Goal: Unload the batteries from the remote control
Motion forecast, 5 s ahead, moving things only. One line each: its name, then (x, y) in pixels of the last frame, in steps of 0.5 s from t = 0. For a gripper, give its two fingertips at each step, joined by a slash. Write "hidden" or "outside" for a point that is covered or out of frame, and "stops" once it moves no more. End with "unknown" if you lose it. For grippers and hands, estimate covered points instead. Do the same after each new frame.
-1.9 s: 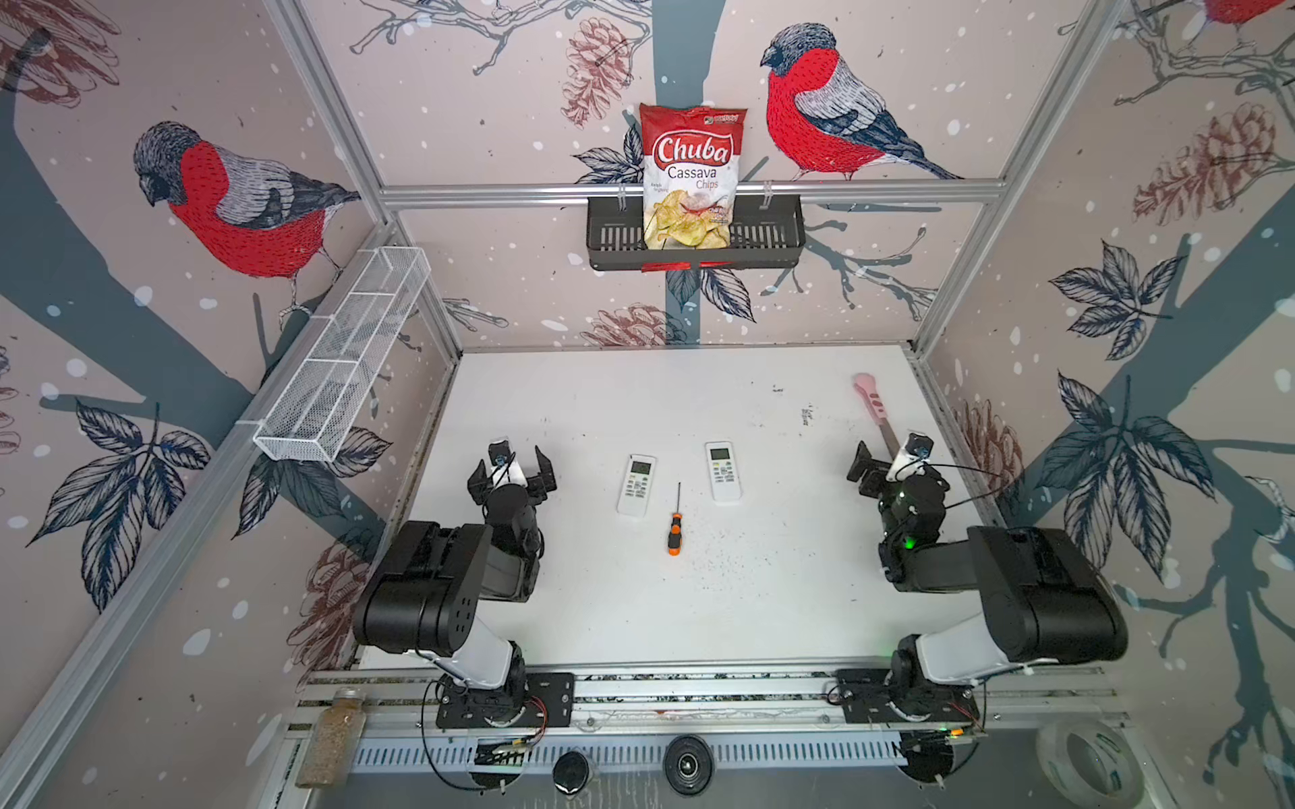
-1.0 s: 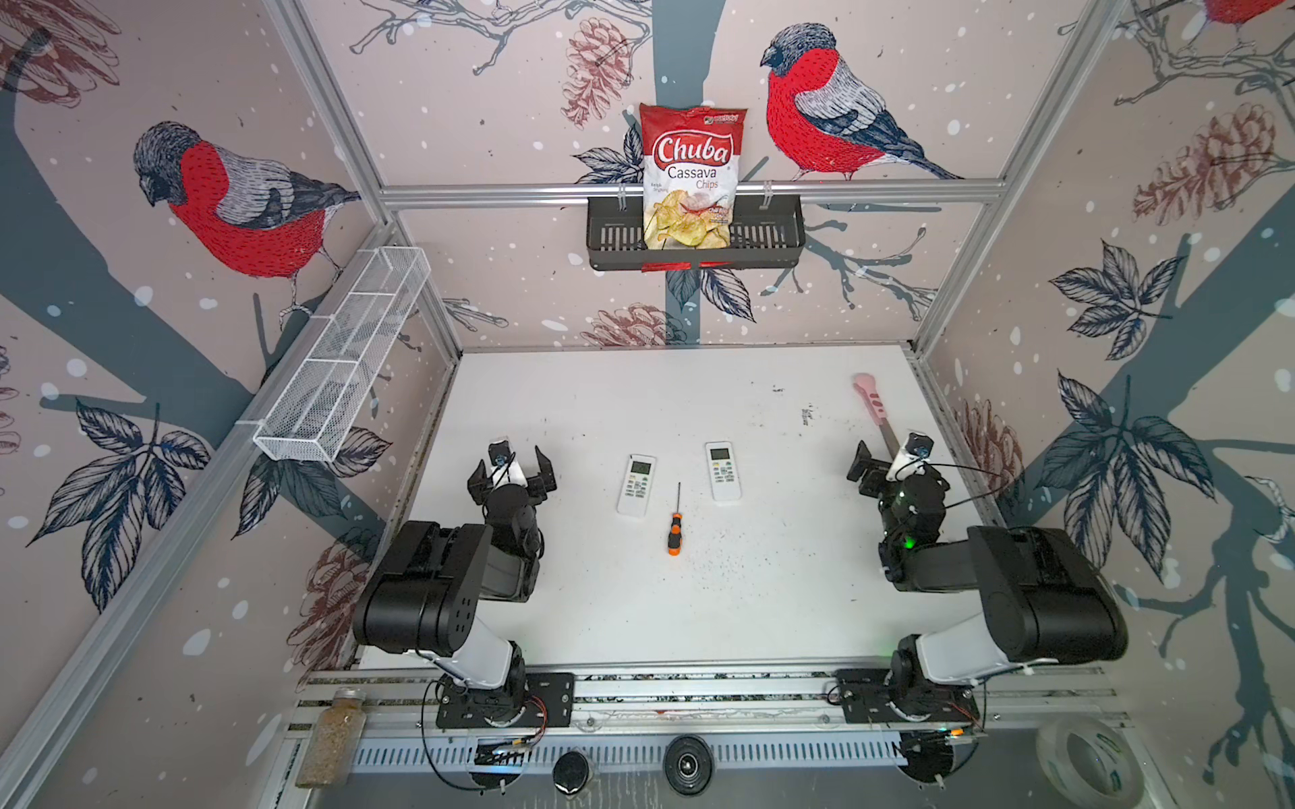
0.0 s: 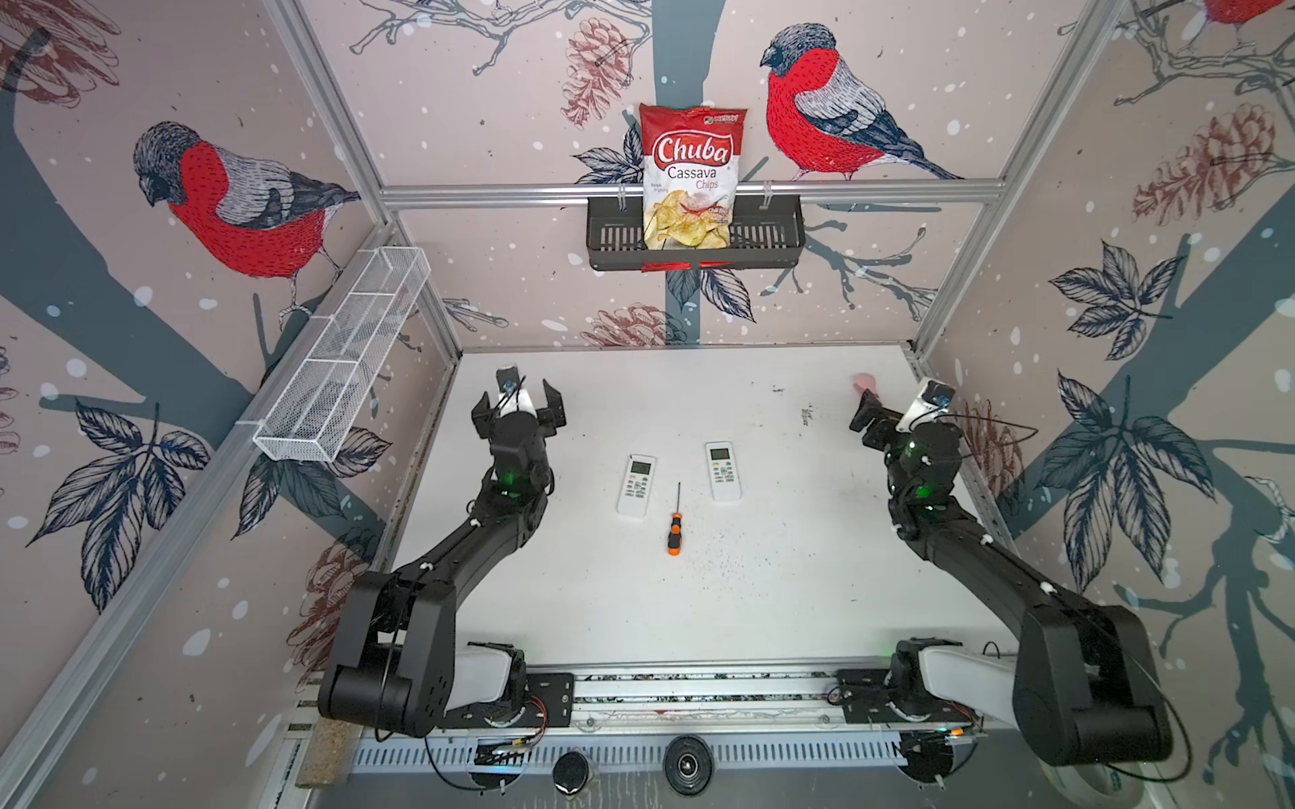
white remote control: (635, 483) (635, 483) (635, 483) (635, 483) (635, 483) (633, 482) (631, 481) (631, 481) (631, 481) (633, 481) (662, 434)
robot's left gripper: (490, 393)/(544, 383) (576, 390)/(625, 396) (615, 441)/(659, 453) (623, 466)/(662, 477) (624, 468)/(658, 477) (623, 464)/(652, 470) (622, 459)/(652, 464) (624, 458)/(652, 461) (624, 460)/(650, 462) (627, 462)/(652, 464) (665, 405)/(687, 405)
robot's right gripper: (866, 393)/(916, 408) (792, 394)/(831, 402) (782, 411)/(820, 417) (782, 413)/(819, 420) (782, 413)/(818, 419) (778, 414)/(814, 421) (776, 415)/(812, 421) (772, 414)/(807, 420) (766, 416)/(801, 421) (768, 417)/(803, 420) (769, 411)/(793, 408)

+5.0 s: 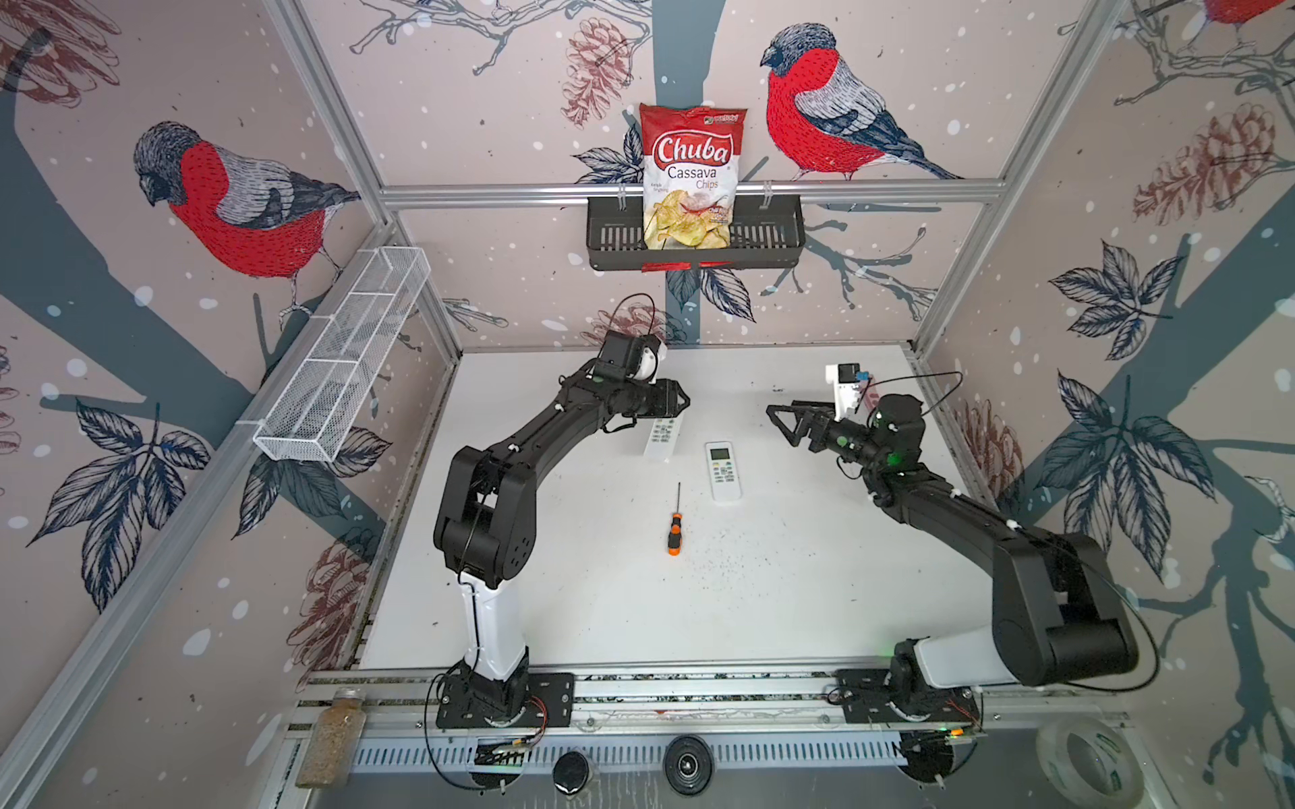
white remote control: (664, 431) (685, 407) (706, 382) (724, 382) (739, 394) (740, 393) (743, 390) (744, 385) (745, 386) (748, 380) (750, 365)
robot's left gripper: (666, 403)/(688, 402) (689, 361)/(704, 358) (714, 354)/(722, 350) (739, 353)/(744, 349) (752, 364)/(757, 361) (755, 364)/(759, 360) (759, 360)/(762, 357) (758, 354)/(763, 351) (758, 354)/(763, 352) (719, 346)/(732, 340) (662, 395)/(695, 397)
robot's right gripper: (769, 409)/(791, 405) (753, 382)/(765, 373) (745, 375)/(753, 367) (751, 386)/(757, 378) (747, 388)/(753, 380) (748, 381)/(751, 376) (746, 380)/(746, 375) (746, 374)/(745, 371) (747, 373)/(745, 371) (749, 372)/(747, 370) (747, 344)/(755, 352)

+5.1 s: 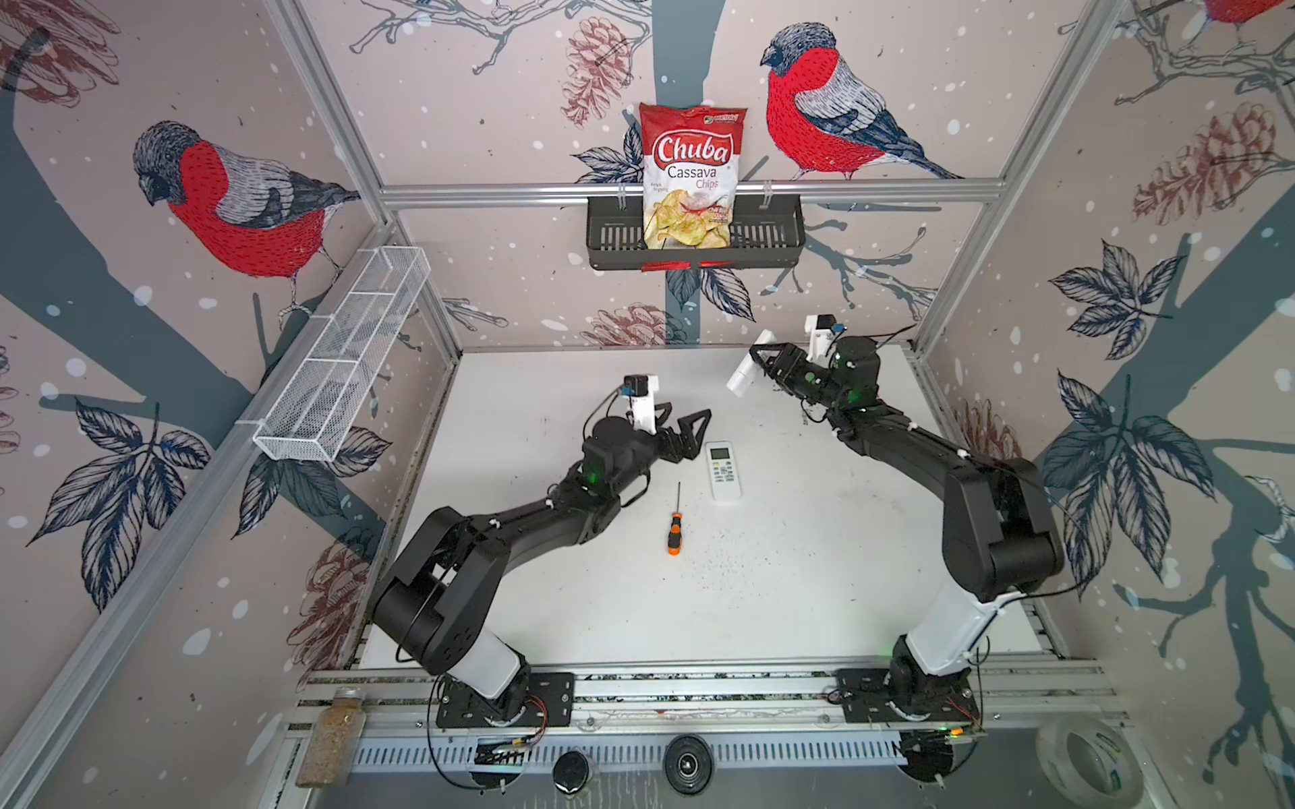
white remote control: (751, 362) (749, 386) (746, 387) (743, 388) (739, 386) (739, 388) stops
white battery cover: (741, 380) (736, 400) (734, 402) (731, 404) (726, 402) (726, 407) (724, 415) (725, 417) (729, 421) stops
robot's left gripper: (672, 405)/(708, 412) (679, 425)/(712, 433) (712, 417)/(739, 424) (722, 405)/(744, 409) (724, 397)/(740, 398) (726, 402)/(738, 404) (721, 415)/(733, 417) (722, 418)/(731, 420) (730, 423)/(739, 425) stops
robot's right gripper: (752, 349)/(762, 359) (752, 365)/(764, 379) (753, 365)/(764, 379) (750, 367)/(761, 380) (744, 369)/(756, 382) stops

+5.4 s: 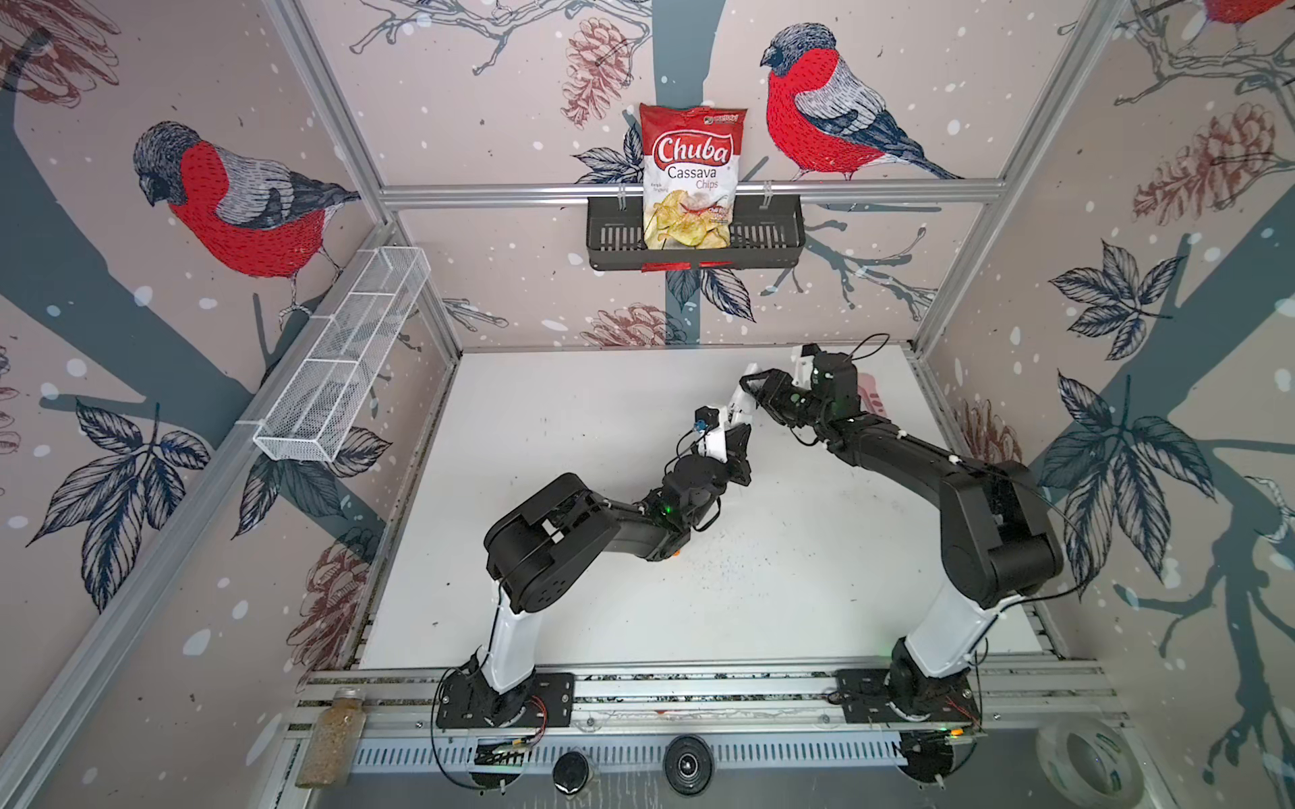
white remote control: (743, 398) (730, 404) (705, 416) (681, 430) (658, 456) (640, 477) stops
white battery cover: (739, 429) (745, 445) (754, 465) (761, 481) hidden hidden hidden hidden hidden hidden hidden
robot's left gripper: (746, 426)/(750, 427) (735, 430)/(748, 434) (659, 427)/(703, 430) (594, 469)/(639, 459) (565, 492)/(609, 478) (560, 498)/(603, 483) (562, 497)/(605, 484) (572, 483)/(619, 472) stops
robot's right gripper: (742, 380)/(755, 393) (743, 380)/(756, 393) (728, 386)/(747, 393) (659, 421)/(681, 419) (627, 461)/(649, 453) (626, 475)/(647, 465) (621, 474)/(648, 462) (636, 457)/(662, 447) (667, 511)/(690, 503) (657, 527)/(677, 520) (664, 525)/(675, 521)

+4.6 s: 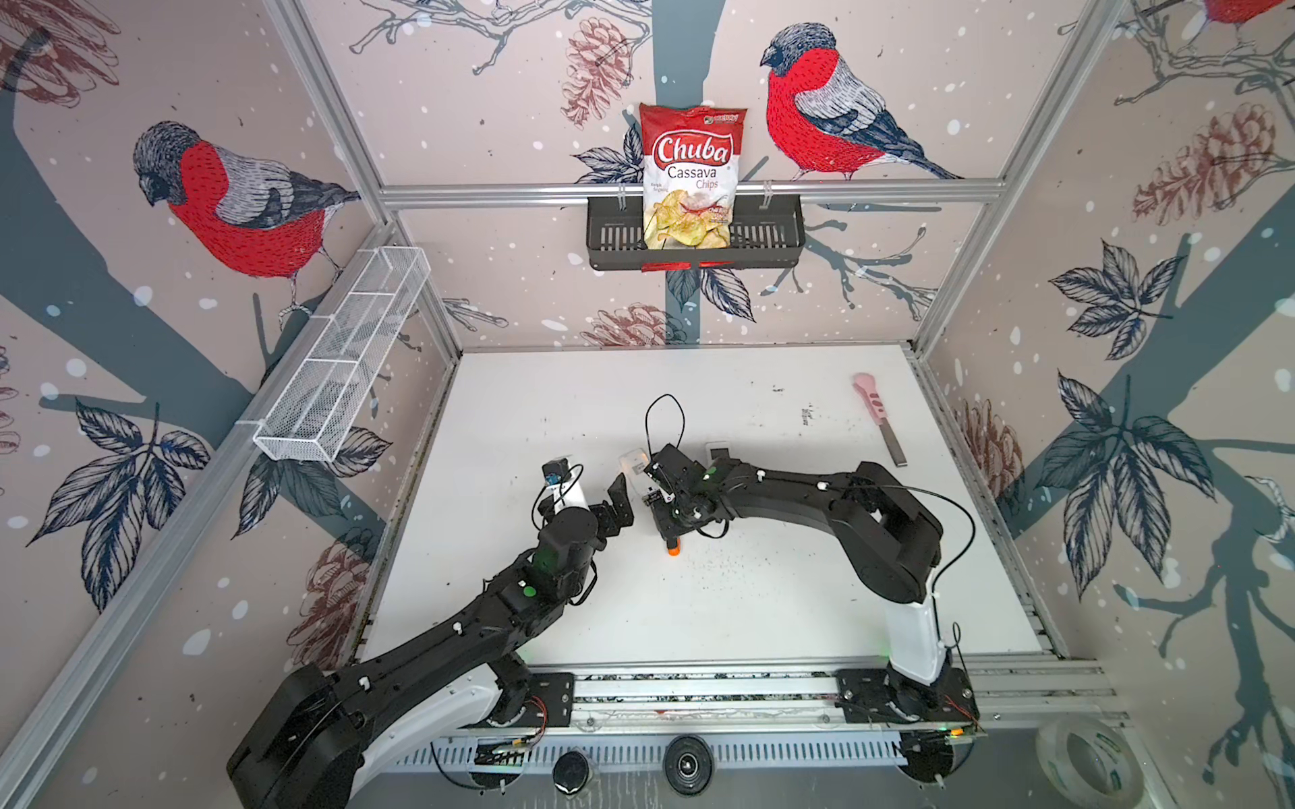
orange and black screwdriver: (668, 522) (674, 528) (694, 524) (696, 485) (686, 467) (681, 467) (674, 469) (680, 461) (672, 475) stops
robot's left gripper: (573, 484)/(621, 476) (574, 487)/(621, 477) (584, 482)/(628, 471) (623, 466)/(648, 458) (649, 446)/(663, 442) (658, 455)/(665, 452) (661, 446)/(667, 445) (662, 448)/(667, 447) (672, 445)/(676, 446) stops
robot's right gripper: (658, 528)/(676, 521) (667, 527)/(677, 523) (688, 521)/(696, 518) (688, 483)/(695, 480) (677, 466)/(684, 462) (673, 467)/(679, 463) (669, 466)/(674, 463) (674, 459)/(679, 456) (666, 471)/(670, 468) stops

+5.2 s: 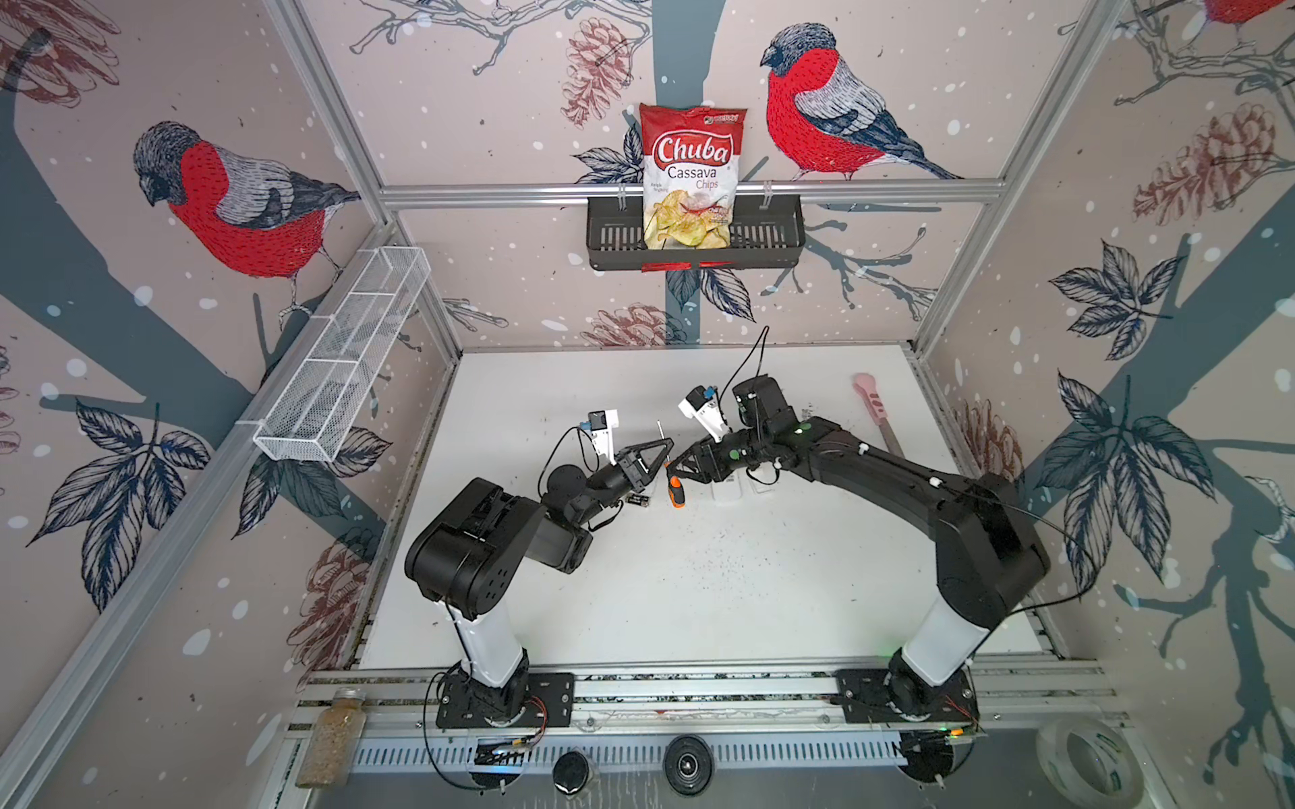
orange and black screwdriver: (672, 469) (660, 449) (658, 436) (662, 428) (670, 424) (675, 423) (672, 426) stops
robot's left gripper: (671, 441)/(671, 441) (652, 424)/(653, 424) (649, 411)/(650, 411) (651, 411)/(652, 410) (668, 399)/(668, 399) stops
robot's right gripper: (669, 469)/(680, 462) (694, 464)/(710, 454) (690, 450)/(697, 443) (680, 438)/(682, 431) (676, 437)/(675, 432) (672, 426)/(671, 423) (672, 425)/(670, 424) (670, 428)/(668, 429) stops

